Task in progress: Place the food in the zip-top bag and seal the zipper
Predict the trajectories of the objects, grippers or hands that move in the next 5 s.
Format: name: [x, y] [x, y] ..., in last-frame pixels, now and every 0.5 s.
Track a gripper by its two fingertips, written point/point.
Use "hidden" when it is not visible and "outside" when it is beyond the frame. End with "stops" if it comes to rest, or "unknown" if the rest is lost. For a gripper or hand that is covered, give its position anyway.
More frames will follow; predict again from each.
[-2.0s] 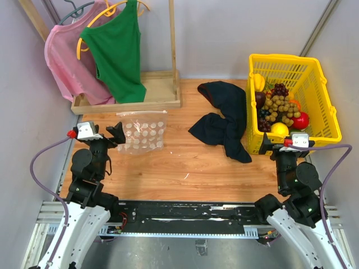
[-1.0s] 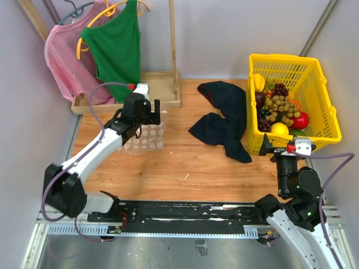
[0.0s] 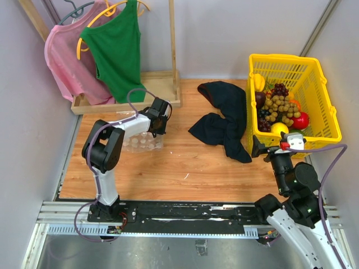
clear dotted zip-top bag: [140, 132] [145, 135] [147, 137] [147, 137] [148, 138] [159, 124] [165, 114] [166, 110] [170, 111] stops
robot's left gripper: [160, 132]/[162, 132] [155, 140]/[164, 141] [157, 133]/[171, 135] [158, 137]/[166, 138] [161, 141]/[161, 141] [168, 127]/[168, 127] [166, 129]/[166, 129] [167, 133]/[167, 133] [169, 134]/[169, 134] stops
robot's right gripper: [254, 134]/[279, 131] [250, 136]/[275, 131] [249, 137]/[273, 131] [248, 137]/[272, 131] [245, 137]/[269, 130] [234, 131]/[256, 122] [209, 128]/[226, 120] [192, 119]/[205, 115] [189, 112]/[200, 110] [187, 111]/[196, 110] [185, 114]/[192, 113]

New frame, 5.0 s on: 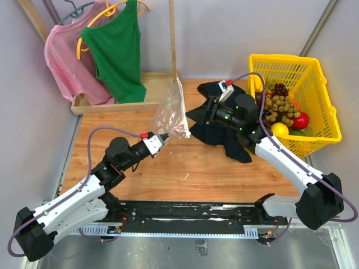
clear dotted zip-top bag: [172, 113] [172, 113] [177, 119] [189, 112] [184, 113] [176, 117] [172, 122] [170, 125] [169, 127] [168, 127] [176, 132]
robot's left gripper: [170, 135]/[170, 135] [171, 136]/[171, 136] [172, 137]/[173, 139] [166, 126]/[178, 141] [160, 121]/[176, 123] [164, 124]/[178, 119] [167, 126]/[177, 120] [166, 129]/[171, 126] [169, 130]/[171, 129] [168, 124]/[168, 124] [172, 133]/[172, 133]
robot's right gripper: [186, 114]/[193, 113] [180, 121]/[186, 120] [185, 122]/[185, 122] [192, 123]/[192, 122] [192, 126]/[192, 126] [190, 131]/[190, 130] [187, 131]/[187, 131] [188, 130]/[188, 129] [185, 133]/[185, 133] [181, 132]/[187, 128] [179, 125]/[183, 123]

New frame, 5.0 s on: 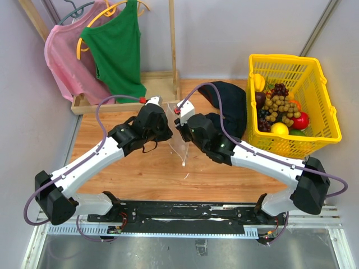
clear dotted zip-top bag: [176, 132] [180, 131] [183, 130] [186, 131] [181, 134] [177, 136] [174, 136] [173, 135] [170, 131] stops
robot's left gripper: [172, 133]/[172, 133] [163, 128]/[164, 128] [169, 126]/[175, 125] [175, 131]/[176, 131] [172, 119]/[173, 119] [170, 127]/[170, 127] [172, 129]/[172, 129] [173, 129]/[173, 129] [169, 125]/[169, 125] stops
robot's right gripper: [179, 125]/[182, 122] [198, 123]/[199, 123] [197, 126]/[197, 126] [200, 126]/[200, 126] [205, 127]/[205, 127] [194, 130]/[202, 128] [202, 125]/[221, 119] [246, 104]/[270, 104] [278, 111]/[301, 118] [274, 112]/[294, 119] [269, 112]/[281, 116]

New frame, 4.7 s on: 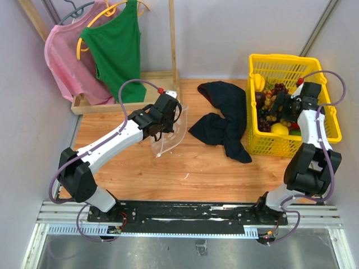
brown longan fruit bunch: [280, 109] [279, 107] [279, 107] [279, 108] [280, 103] [280, 97] [281, 97] [281, 96] [282, 95] [286, 92] [292, 87]
robot's right gripper: [270, 112]/[289, 119] [272, 112]/[280, 114] [278, 108]/[279, 108] [276, 110]/[290, 115] [271, 104]/[287, 110] [272, 92]/[282, 96] [278, 92]/[290, 98] [275, 111]/[290, 116] [273, 106]/[288, 110] [279, 104]/[284, 105] [283, 98]/[288, 99]

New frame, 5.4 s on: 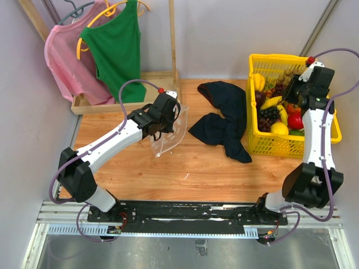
brown longan fruit bunch: [291, 82] [285, 87] [279, 110] [276, 115] [276, 115] [276, 115] hidden hidden [251, 85] [209, 98] [195, 109]
robot's left gripper: [169, 126]/[169, 126] [170, 127]/[170, 127] [170, 127]/[170, 127] [171, 127]/[171, 127] [171, 127]/[171, 127] [171, 127]/[171, 127] [171, 127]/[171, 127] [171, 127]/[171, 127] [171, 127]/[171, 127] [171, 127]/[171, 127] [177, 125]/[177, 125]
robot's right gripper: [283, 93]/[288, 95] [275, 102]/[280, 104] [268, 122]/[279, 125] [269, 125]/[284, 127] [273, 121]/[286, 121] [277, 124]/[284, 123] [283, 119]/[285, 119] [284, 105]/[286, 105] [253, 104]/[255, 104] [207, 121]/[208, 121] [198, 126]/[199, 125]

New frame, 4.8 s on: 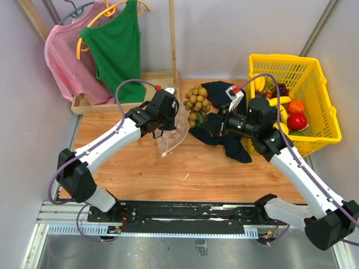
clear dotted zip-top bag: [172, 130] [173, 130] [172, 131] [167, 133] [166, 131] [170, 129] [171, 131] [174, 134] [175, 140] [176, 138] [180, 136]
brown longan fruit bunch: [197, 104] [193, 114] [192, 122] [191, 128] [190, 126] [191, 125] [190, 127] [191, 134] [190, 139] [191, 137] [192, 134]
robot's left gripper: [174, 125]/[174, 125] [179, 124]/[179, 124] [180, 124]/[180, 124] [181, 124]/[181, 124] [183, 124]/[183, 124] [186, 122]/[186, 122] [184, 123]/[185, 123] [181, 125]/[182, 125] [179, 129]/[179, 129] [186, 130]/[186, 130] [185, 129]/[185, 129]
robot's right gripper: [201, 125]/[202, 124] [195, 130]/[196, 130] [196, 143]/[197, 142] [196, 148]/[197, 148] [193, 145]/[194, 144] [193, 147]/[193, 147] [195, 147]/[196, 147] [198, 153]/[199, 152] [197, 157]/[198, 156] [196, 154]/[197, 154] [200, 149]/[201, 149]

